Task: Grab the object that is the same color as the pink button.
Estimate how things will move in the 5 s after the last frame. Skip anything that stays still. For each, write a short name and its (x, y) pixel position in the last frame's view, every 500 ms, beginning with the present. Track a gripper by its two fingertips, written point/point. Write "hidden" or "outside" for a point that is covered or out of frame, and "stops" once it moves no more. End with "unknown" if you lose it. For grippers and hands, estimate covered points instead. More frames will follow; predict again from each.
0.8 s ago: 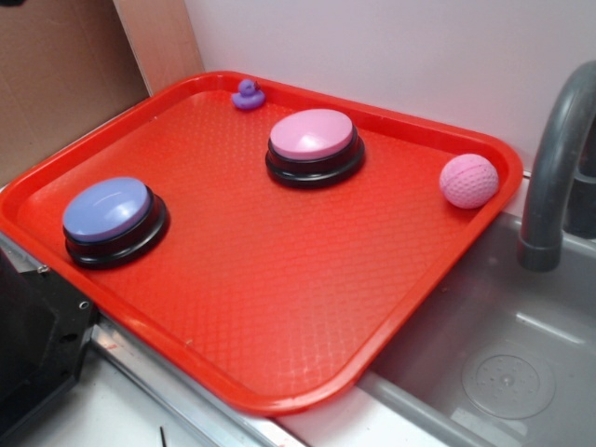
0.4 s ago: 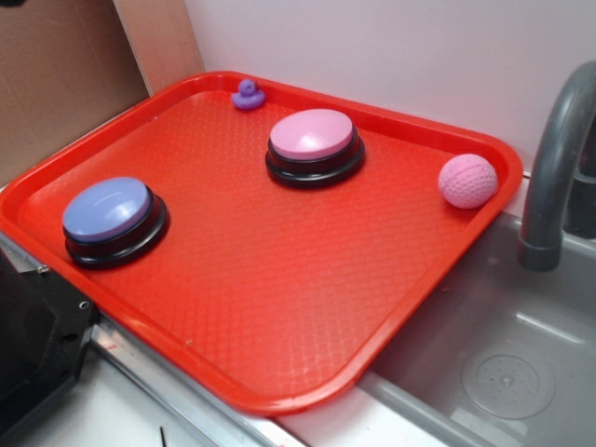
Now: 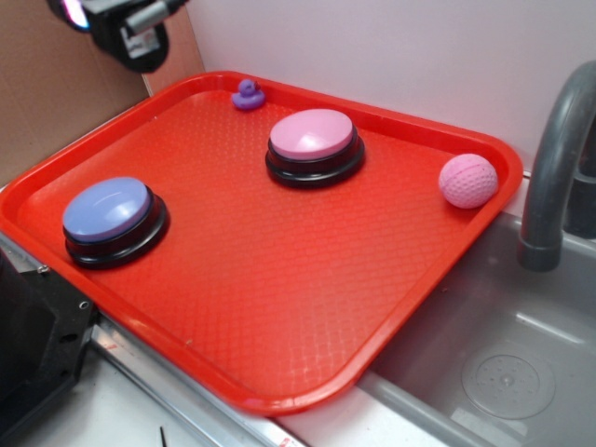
pink dimpled ball: (468, 181) (468, 181) (468, 181) (468, 181) (468, 181) (468, 181) (468, 181) (463, 182) (404, 156) (261, 91) (171, 52)
robot's right gripper: (112, 29)/(156, 58) (244, 94)/(299, 119) (246, 92)/(302, 115) (312, 138)/(374, 167) (370, 164)/(429, 191) (426, 169)/(485, 198) (458, 173)/(517, 198) (465, 189)/(511, 210) (418, 168)/(451, 186) (238, 96)/(272, 105) (147, 28)/(183, 32)

